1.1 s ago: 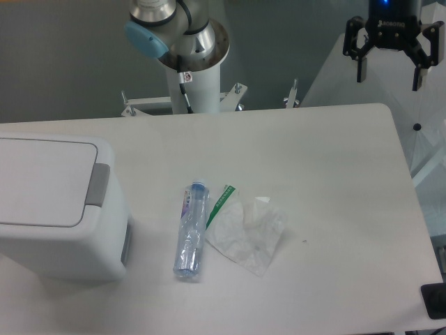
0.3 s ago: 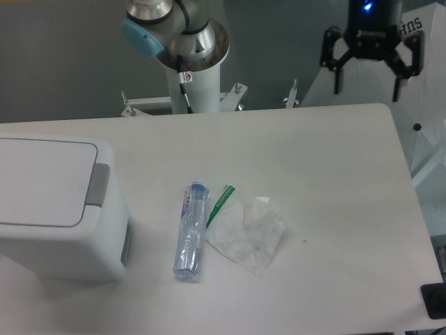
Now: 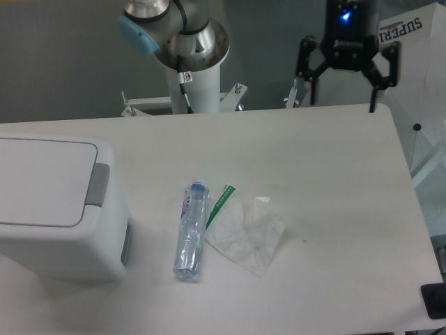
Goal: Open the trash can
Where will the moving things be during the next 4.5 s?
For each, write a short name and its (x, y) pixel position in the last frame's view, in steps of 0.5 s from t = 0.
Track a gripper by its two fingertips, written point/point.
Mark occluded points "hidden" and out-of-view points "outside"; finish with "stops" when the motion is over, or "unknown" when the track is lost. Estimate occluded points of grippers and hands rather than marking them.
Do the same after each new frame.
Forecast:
gripper: (369, 110)/(315, 103) (319, 129)/(265, 121) (270, 145)/(216, 137) (219, 171)/(164, 164) (176, 190)/(121, 182) (163, 195)/(109, 188) (159, 197)/(105, 189) stops

